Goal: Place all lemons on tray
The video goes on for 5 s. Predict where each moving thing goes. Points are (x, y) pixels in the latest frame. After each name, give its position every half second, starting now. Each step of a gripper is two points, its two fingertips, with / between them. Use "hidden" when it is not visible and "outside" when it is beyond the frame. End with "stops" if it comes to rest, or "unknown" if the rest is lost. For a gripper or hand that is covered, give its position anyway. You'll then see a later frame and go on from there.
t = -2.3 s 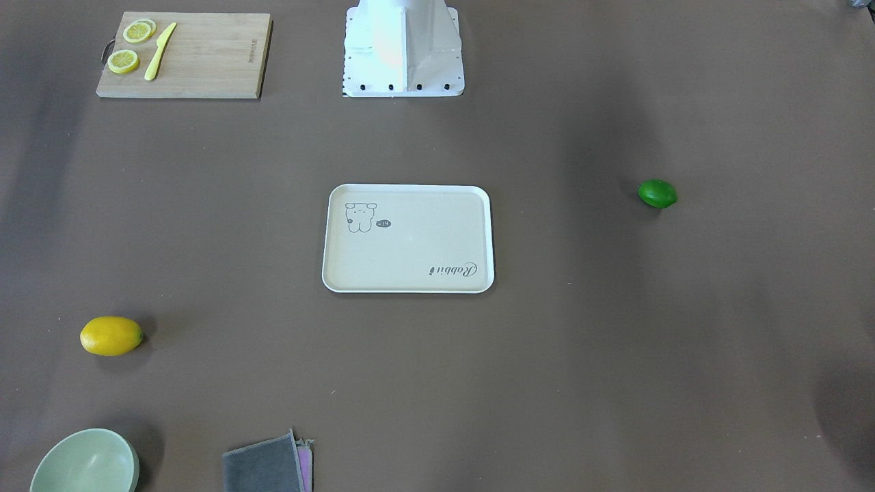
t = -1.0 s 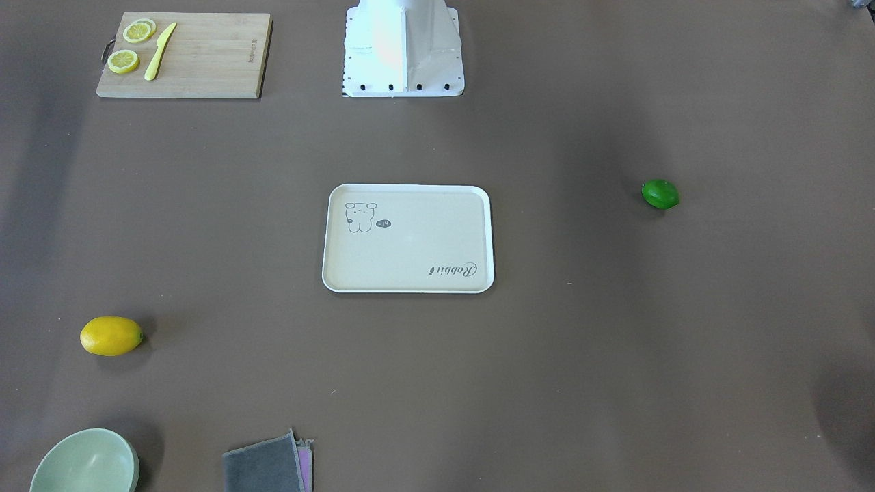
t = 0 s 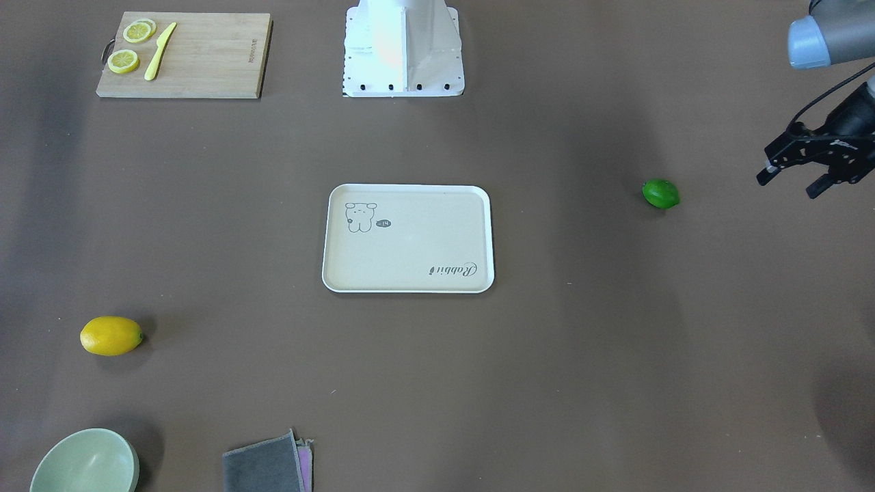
green lime: (660, 194) (660, 194) (660, 194) (661, 195) (653, 195) (636, 195) (559, 213) (502, 227) (471, 238) (454, 246) (450, 251)
robot's left gripper: (809, 195)/(762, 183) (731, 191)/(689, 184) (689, 195)/(650, 189) (683, 198)/(644, 195) (673, 202)/(644, 199) (648, 203)/(620, 198) (576, 228)/(546, 221) (494, 235)/(464, 230) (493, 236)/(450, 229) (576, 247)/(526, 238) (702, 254)/(648, 238)

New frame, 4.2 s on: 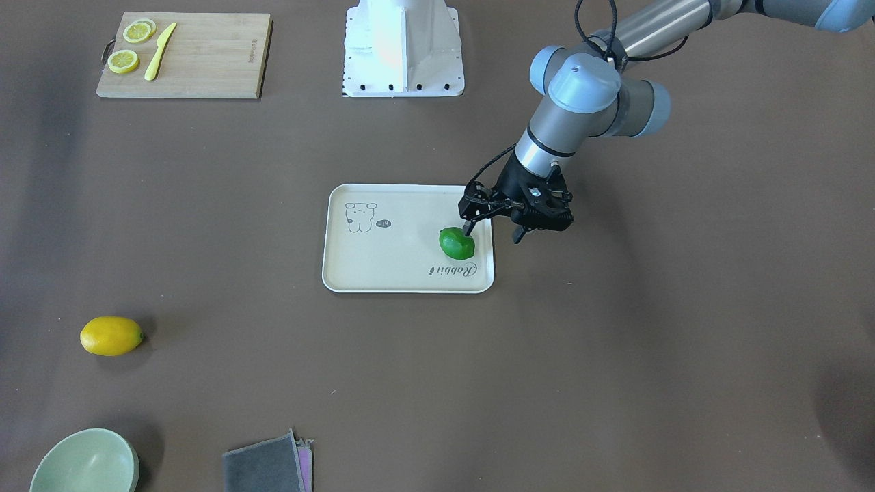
robot's left gripper: (515, 241)/(469, 234) (648, 253)/(596, 240) (715, 254)/(661, 237) (717, 254)/(663, 237) stops
robot's right gripper: outside outside (53, 262)/outside (117, 300)/(54, 306) (115, 310)/(49, 333) (124, 315)/(56, 345) (110, 320)/(60, 360) (129, 298)/(93, 343) (128, 301)/(94, 346) (123, 311)/(89, 356) (124, 317)/(96, 349)

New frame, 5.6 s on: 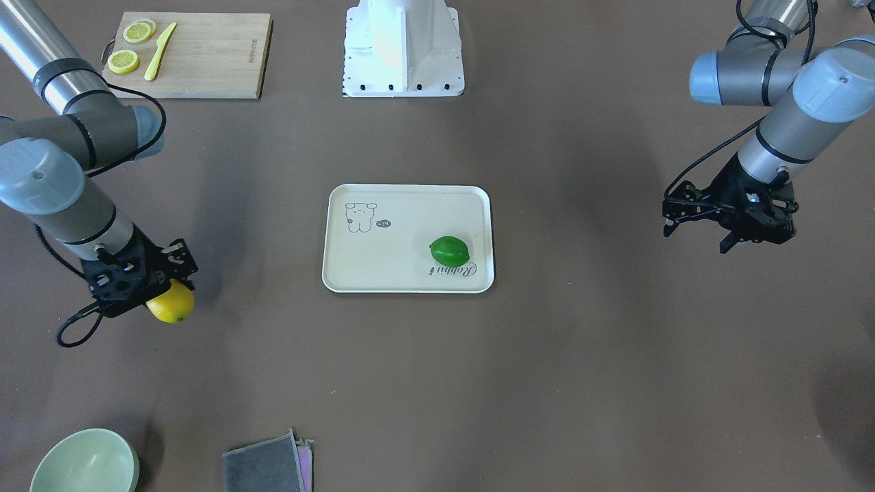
yellow lemon: (168, 299) (271, 264) (365, 232) (366, 239) stops
robot's left gripper: (719, 250)/(667, 234) (718, 250)/(667, 234) (718, 249)/(666, 234) (719, 249)/(667, 233) (745, 245)/(693, 230) (872, 236)/(810, 219) outside outside outside stops
robot's right gripper: (195, 284)/(160, 302) (329, 232)/(297, 236) (384, 226)/(352, 225) (371, 233)/(320, 234) (212, 228)/(152, 241) outside outside outside outside outside outside

